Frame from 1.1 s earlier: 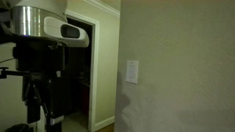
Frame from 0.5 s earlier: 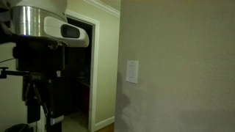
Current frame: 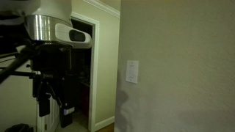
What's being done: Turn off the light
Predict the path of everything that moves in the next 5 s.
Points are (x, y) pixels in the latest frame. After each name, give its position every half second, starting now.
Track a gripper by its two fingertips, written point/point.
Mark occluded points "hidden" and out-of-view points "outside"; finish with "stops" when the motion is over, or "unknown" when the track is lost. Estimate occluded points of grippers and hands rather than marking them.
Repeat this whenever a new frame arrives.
gripper: (66, 125)/(46, 116) (90, 109)/(75, 101) (104, 95)/(92, 90) (105, 94)/(93, 89) (111, 93)/(100, 88) (122, 89)/(112, 86) (130, 82)/(125, 80) (131, 76)/(131, 76) (131, 76)/(131, 75) (128, 80)/(127, 80) (115, 86)/(111, 84)

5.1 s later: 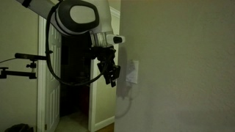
gripper: (114, 86)/(109, 84) (107, 87)/(96, 82) (113, 85)/(102, 81) (119, 83)/(114, 81) (124, 78)/(123, 77) (128, 76)/(127, 76) (130, 76)/(130, 76) (129, 78)/(129, 77) (122, 84)/(122, 84) (104, 94)/(100, 91) (88, 102)/(77, 95)

